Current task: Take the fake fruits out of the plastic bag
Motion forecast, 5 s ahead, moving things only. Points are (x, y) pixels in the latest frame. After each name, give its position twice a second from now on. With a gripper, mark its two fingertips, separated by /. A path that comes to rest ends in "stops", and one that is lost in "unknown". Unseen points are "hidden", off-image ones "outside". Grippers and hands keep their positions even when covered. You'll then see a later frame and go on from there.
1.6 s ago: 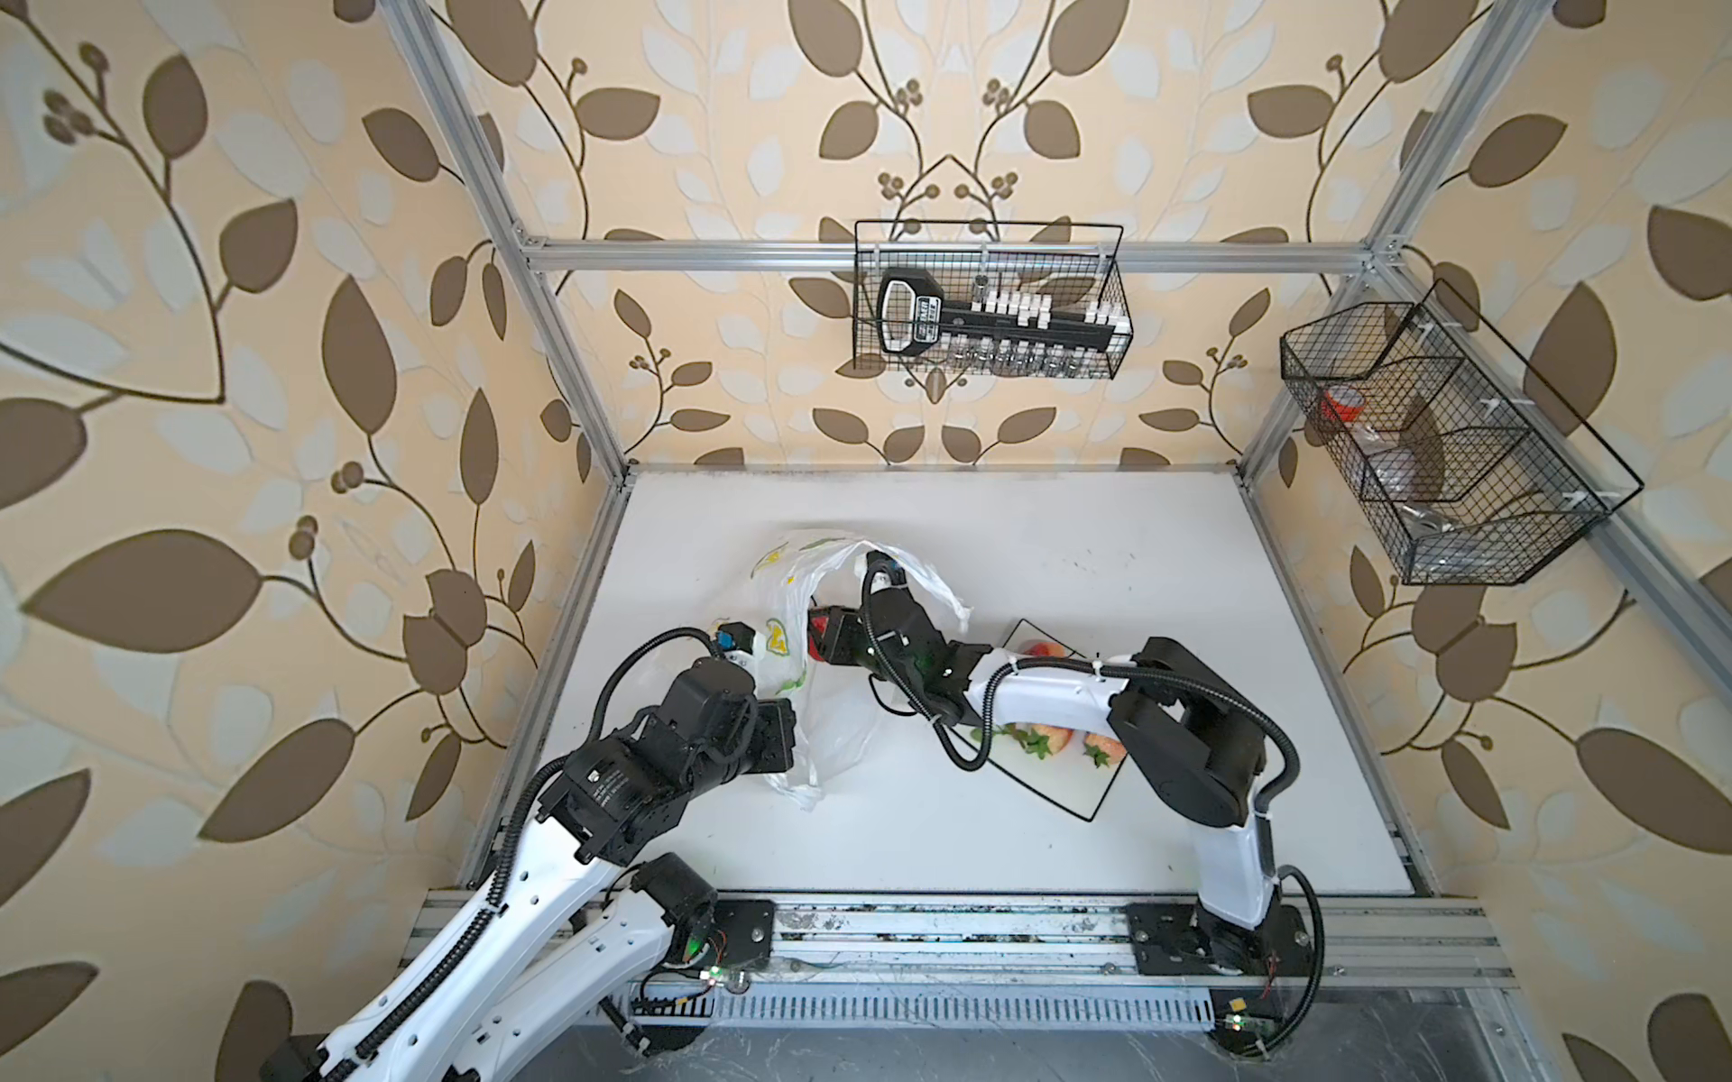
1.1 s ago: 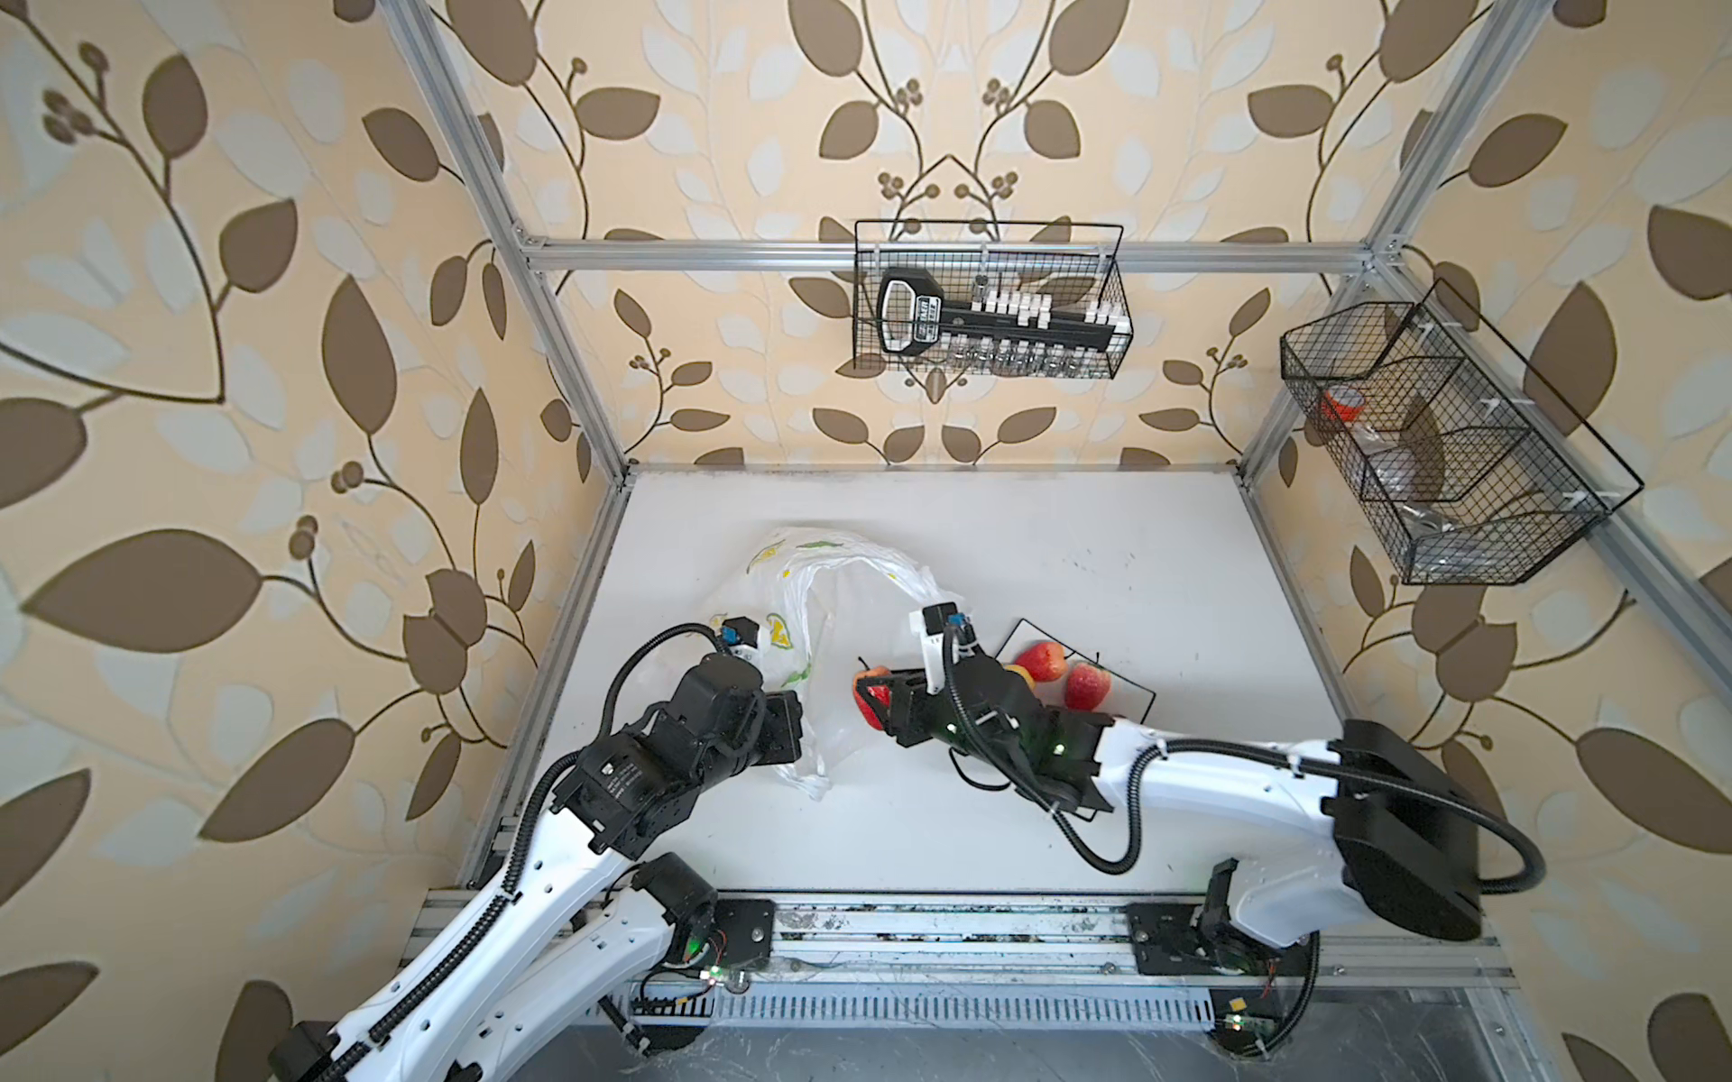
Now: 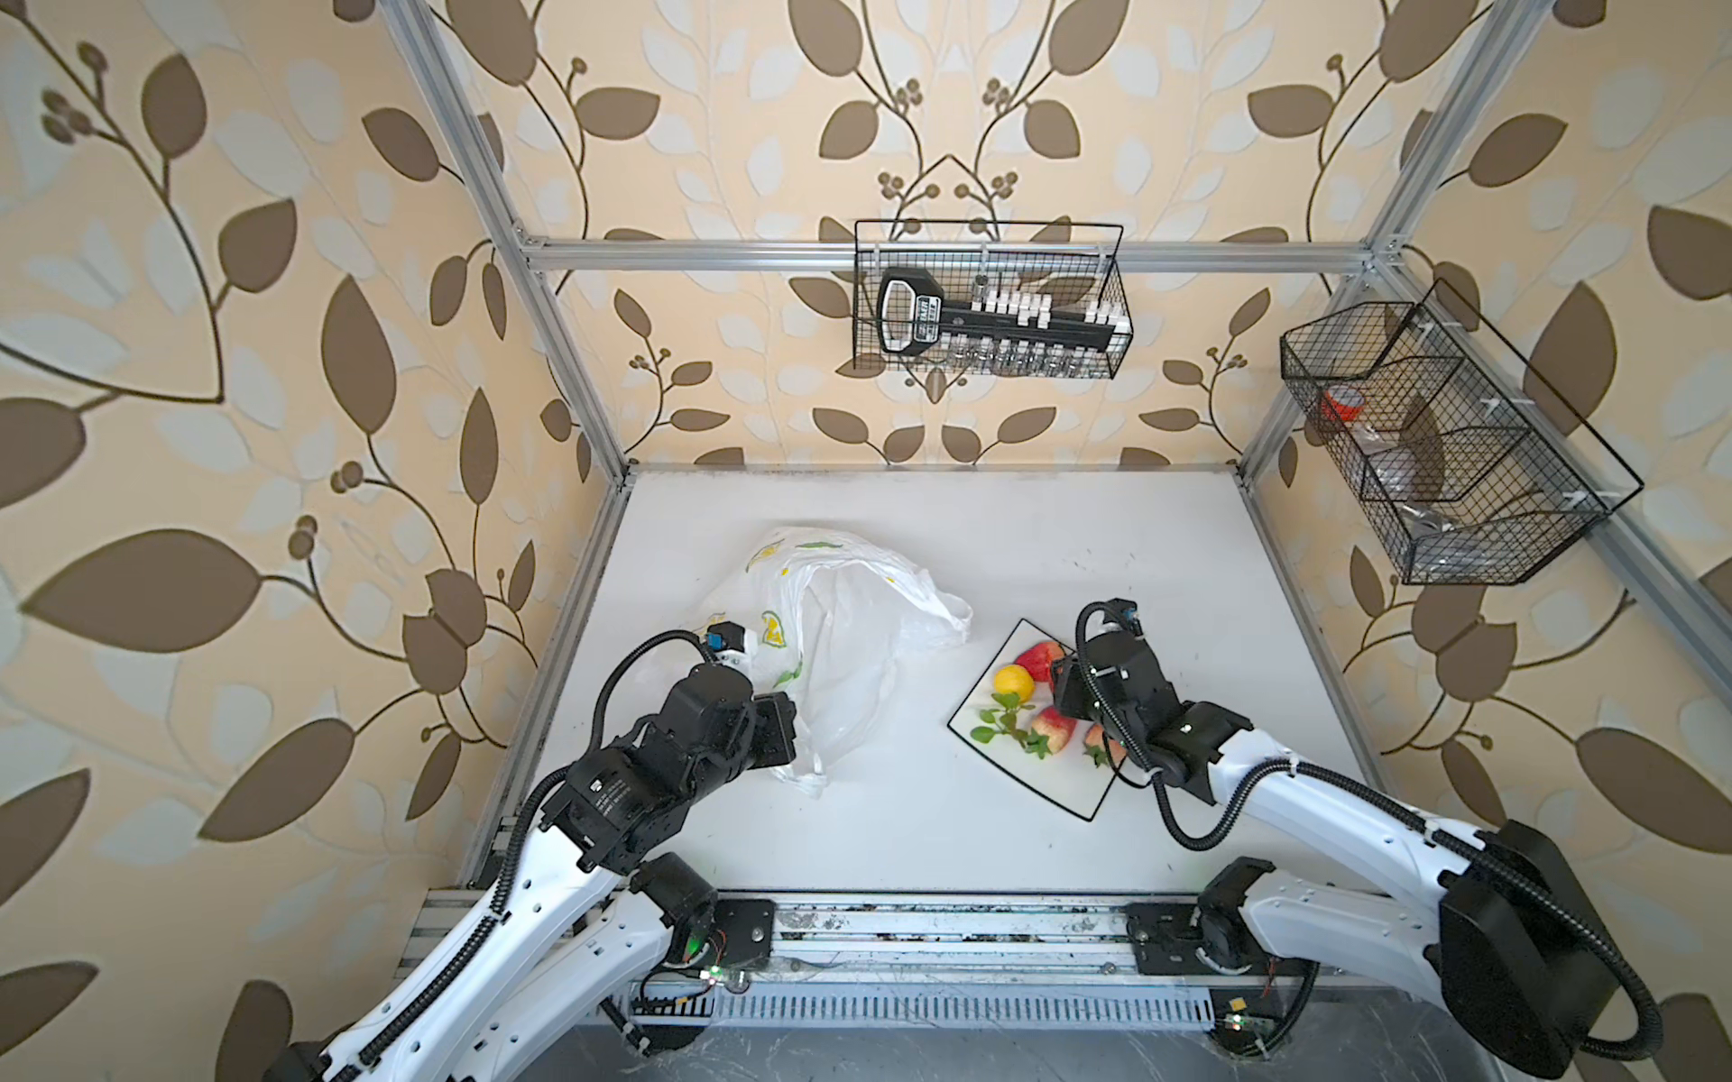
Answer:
white plastic bag with lemon print: (828, 646) (824, 647) (820, 648) (817, 649) (822, 645) (839, 632) (853, 624) (861, 627) (862, 626) (859, 628) (851, 637)
robot's left gripper: (792, 709)/(793, 708) (788, 713)/(790, 712) (786, 714)/(788, 714) (781, 723)/(783, 723) (769, 725)/(771, 725) (765, 684)/(767, 684) (777, 680)/(779, 680) (785, 679)/(787, 678) (785, 680)/(787, 679) (784, 695)/(786, 695) (770, 726)/(772, 726)
robot's right gripper: (1055, 669)/(1083, 674) (1046, 673)/(1098, 683) (997, 648)/(1037, 631) (907, 620)/(946, 576) (906, 583)/(912, 578) (939, 546)/(940, 545) (943, 570)/(976, 552) (931, 645)/(952, 621) (846, 722)/(861, 716) (816, 681)/(830, 689) (779, 645)/(796, 660)

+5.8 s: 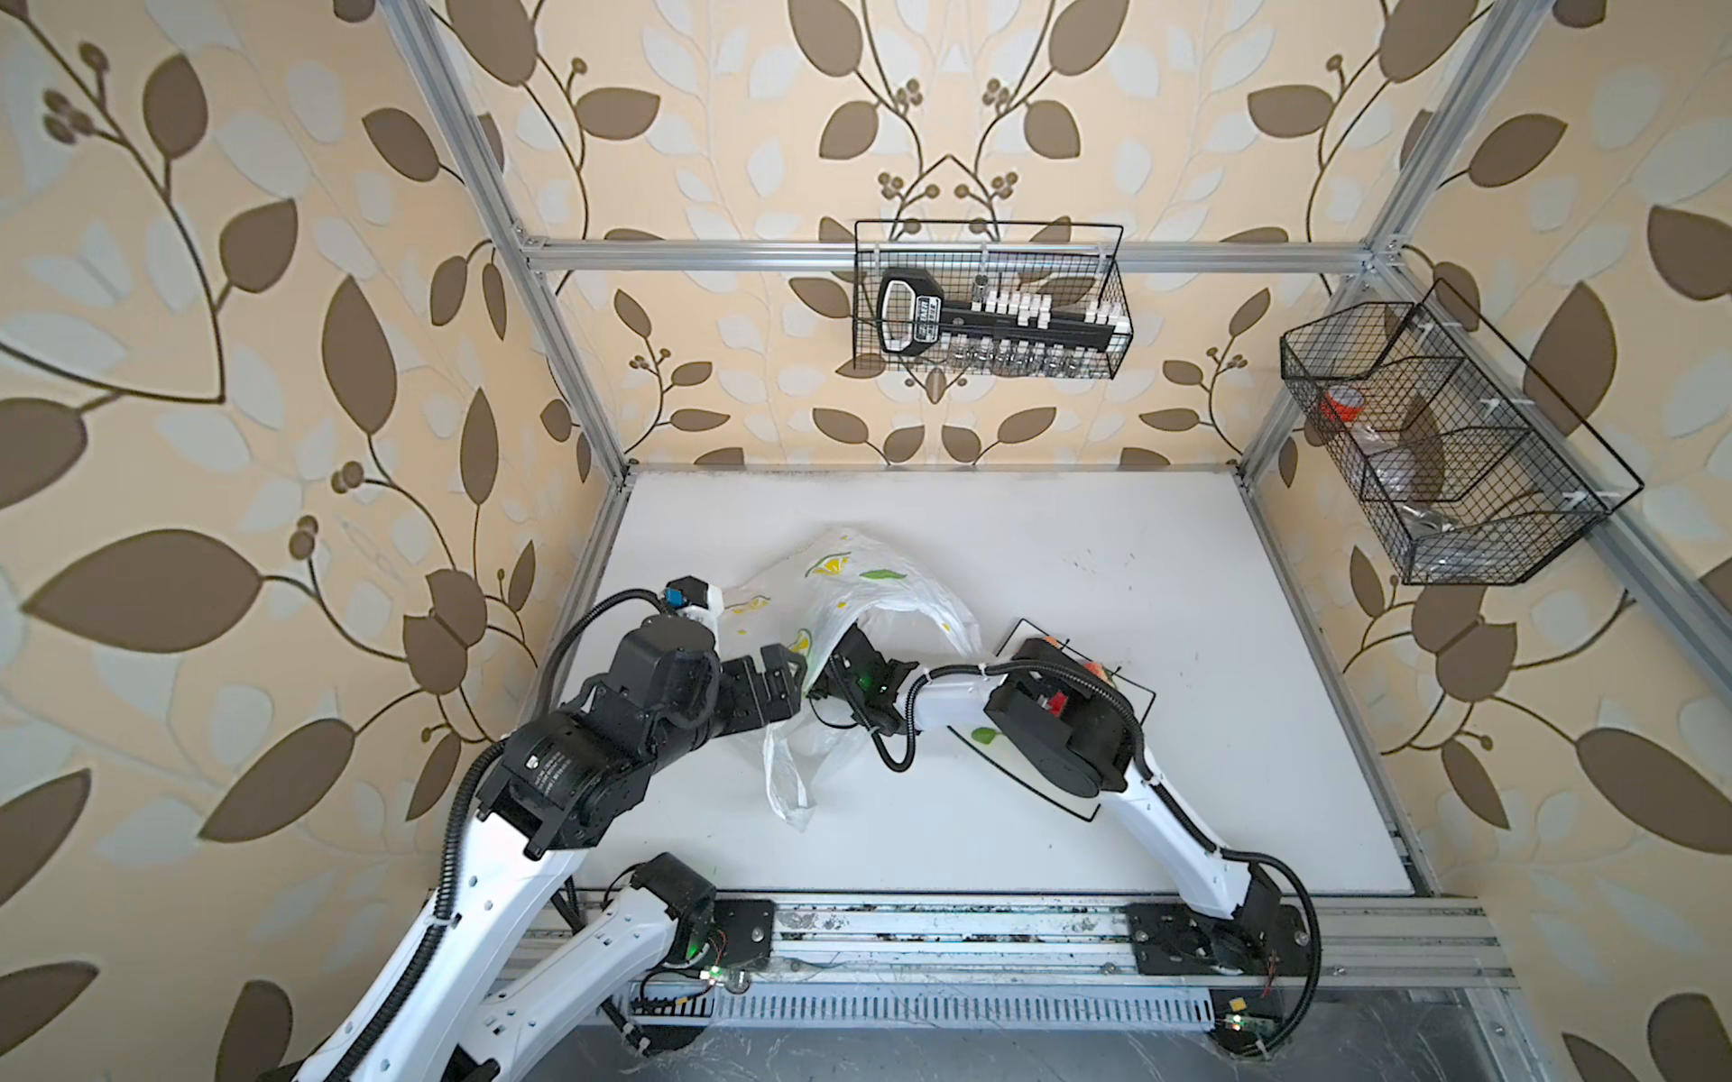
robot's left gripper: (729, 681)/(804, 664) (647, 649)/(706, 596) (710, 640)/(727, 611) (781, 623)/(783, 622) (774, 628)/(775, 626) (775, 636)/(776, 635) (775, 639)/(776, 638) (775, 640)/(777, 639) (775, 639)/(776, 639) (772, 631)/(773, 631) (770, 624)/(771, 623)
robot's right gripper: (751, 641)/(771, 658) (750, 642)/(772, 658) (754, 642)/(775, 658) (763, 641)/(791, 654) (779, 641)/(814, 649) (795, 634)/(832, 634) (809, 616)/(850, 610) (825, 614)/(859, 608) (829, 619)/(854, 614) (841, 616)/(860, 611) (856, 670)/(874, 663)

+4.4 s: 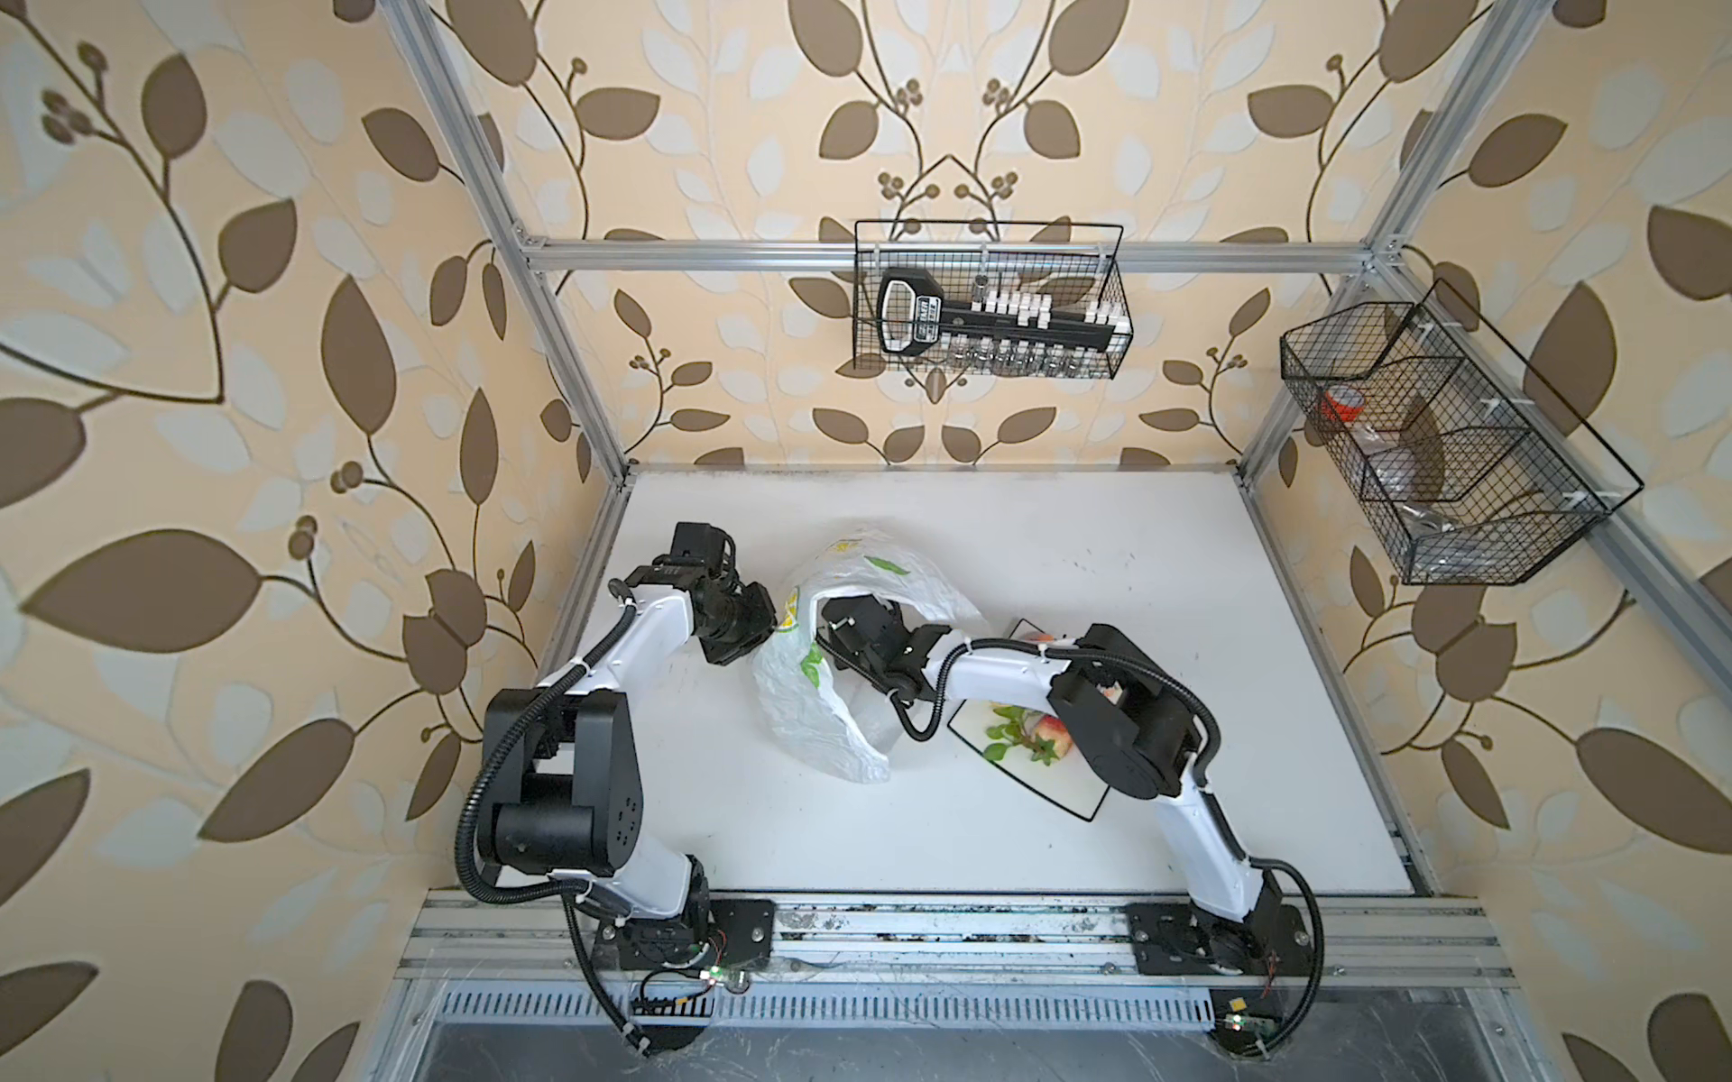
robot's right gripper: (842, 622)/(861, 617) (852, 652)/(870, 645) (896, 686)/(915, 676) (1018, 697)/(1039, 694) (1062, 691)/(1089, 696) (1066, 674)/(1098, 680) (978, 713)/(998, 704) (865, 672)/(887, 666) (805, 659)/(839, 649) (753, 661)/(795, 643) (765, 664)/(791, 652)

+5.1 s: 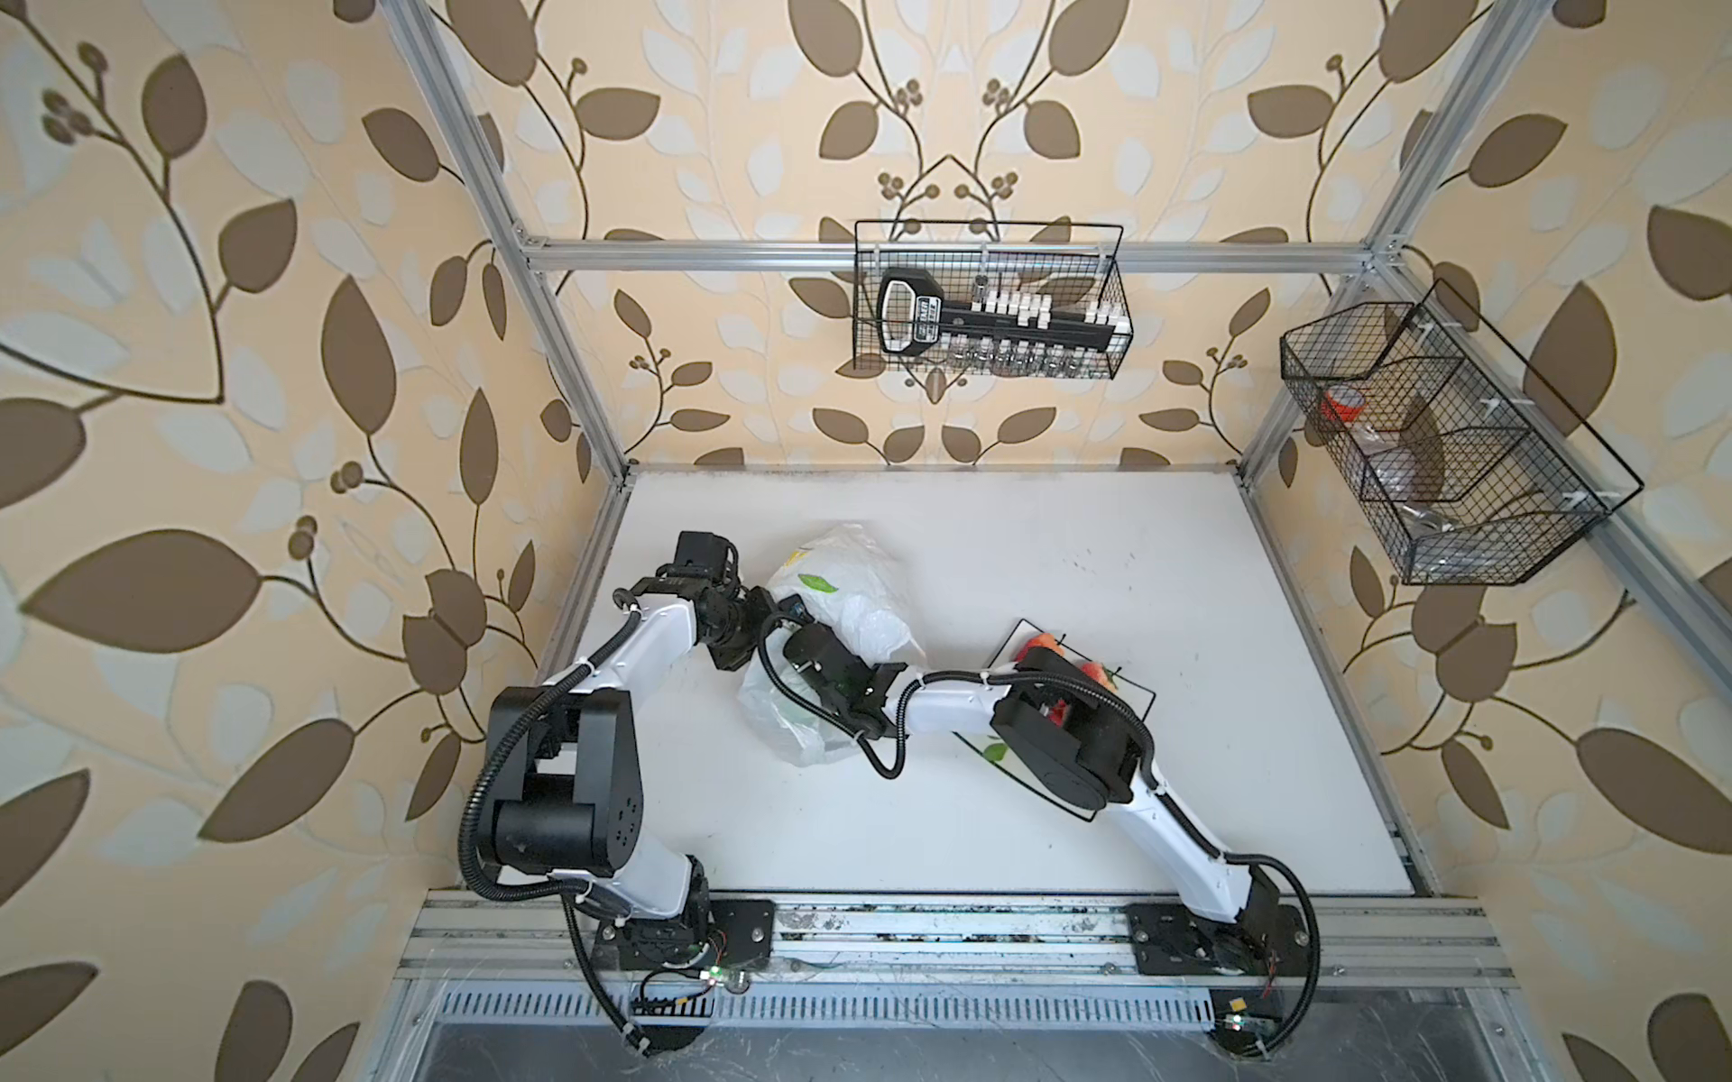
white plastic bag with lemon print: (828, 644) (847, 652) (845, 650) (825, 644) (809, 636) (836, 644) (863, 652) (851, 643) stops
small red fake fruit: hidden hidden hidden hidden hidden hidden hidden hidden (906, 671) (1002, 687) (1039, 699)
robot's left gripper: (782, 637)/(784, 636) (778, 638)/(780, 637) (776, 634)/(778, 633) (778, 634)/(779, 633) (778, 626)/(780, 625) (777, 635)/(779, 634) (770, 624)/(772, 623) (743, 620)/(744, 619) (743, 616)/(744, 615) stops
robot's right gripper: (771, 663)/(792, 653) (800, 656)/(818, 648) (785, 651)/(822, 637) (765, 645)/(810, 629) (766, 632)/(794, 622) (798, 634)/(819, 626) (823, 636)/(843, 628) (843, 660)/(863, 651) (887, 702)/(907, 690) (1005, 691)/(1029, 686) (1029, 709)/(1058, 703)

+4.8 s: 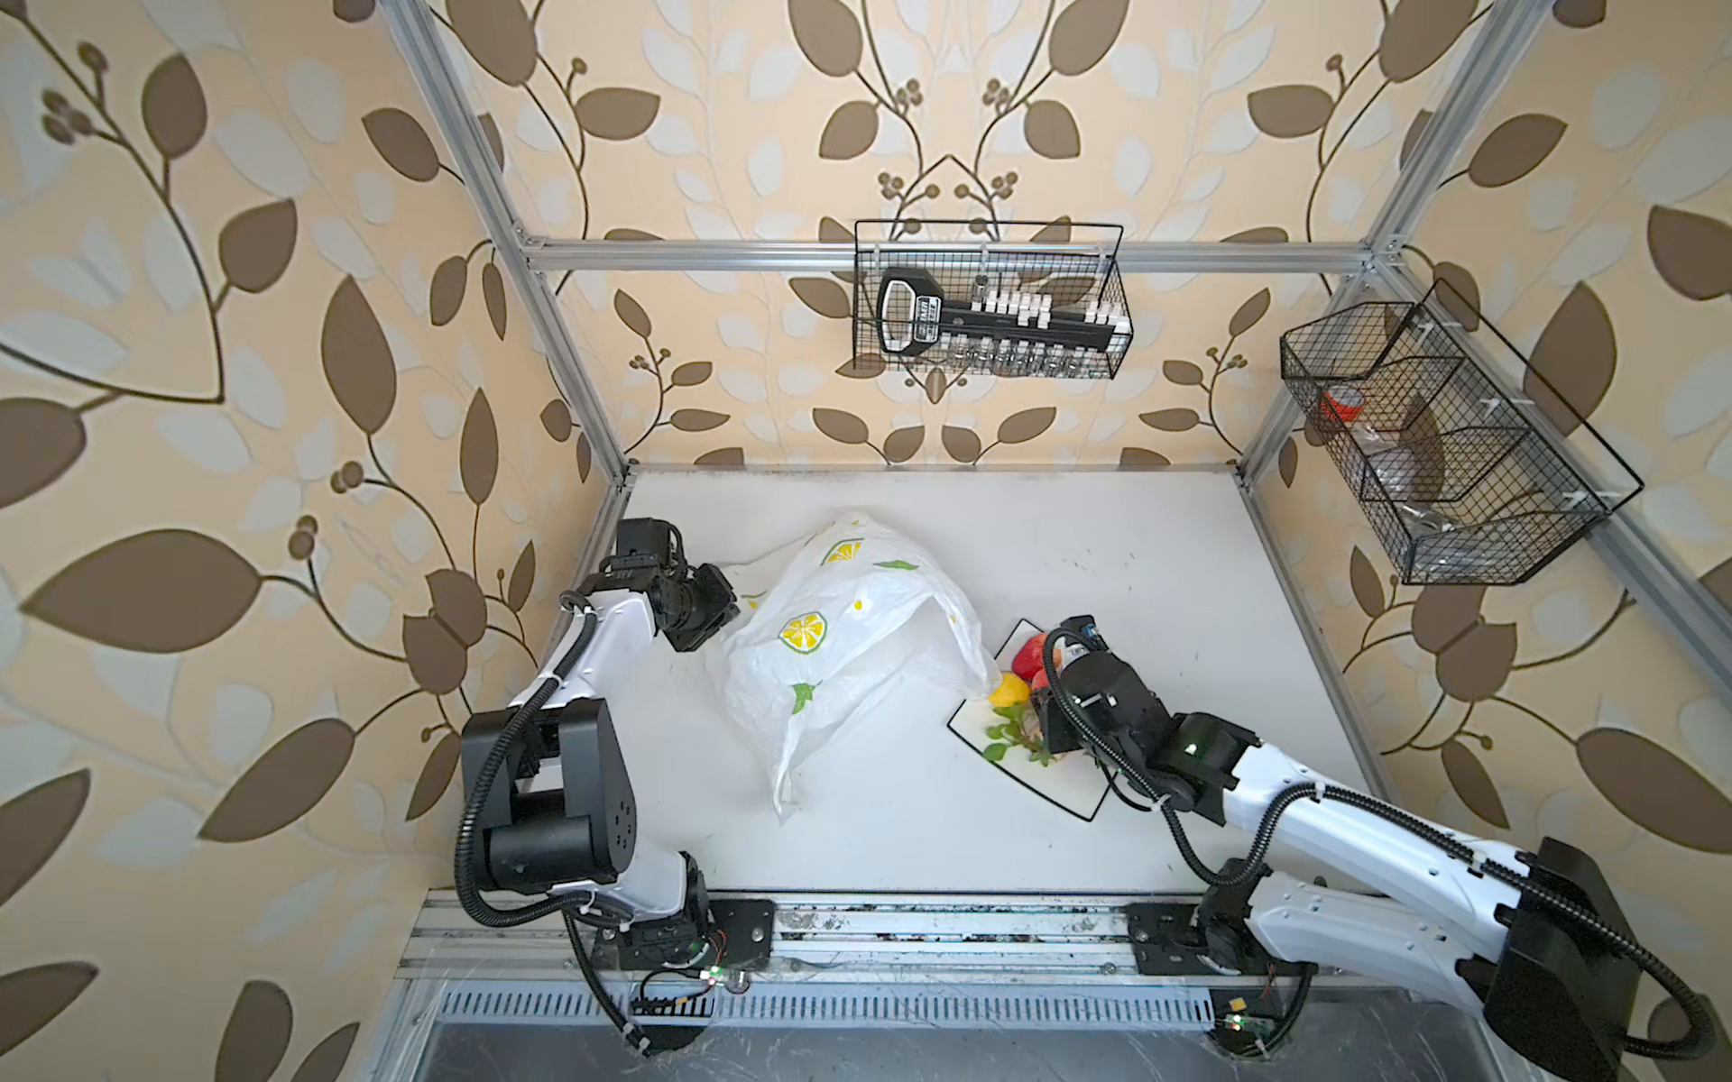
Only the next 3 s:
robot's left gripper: (735, 609)/(736, 608) (731, 608)/(732, 606) (729, 576)/(730, 575) (696, 583)/(745, 544) (630, 637)/(693, 602) (663, 632)/(724, 610) (693, 645)/(757, 636)
robot's right gripper: (1033, 699)/(1058, 695) (1025, 714)/(1061, 707) (1081, 634)/(1122, 641) (1155, 613)/(1195, 634) (1189, 609)/(1240, 632) (1148, 620)/(1201, 629) (1150, 609)/(1204, 617)

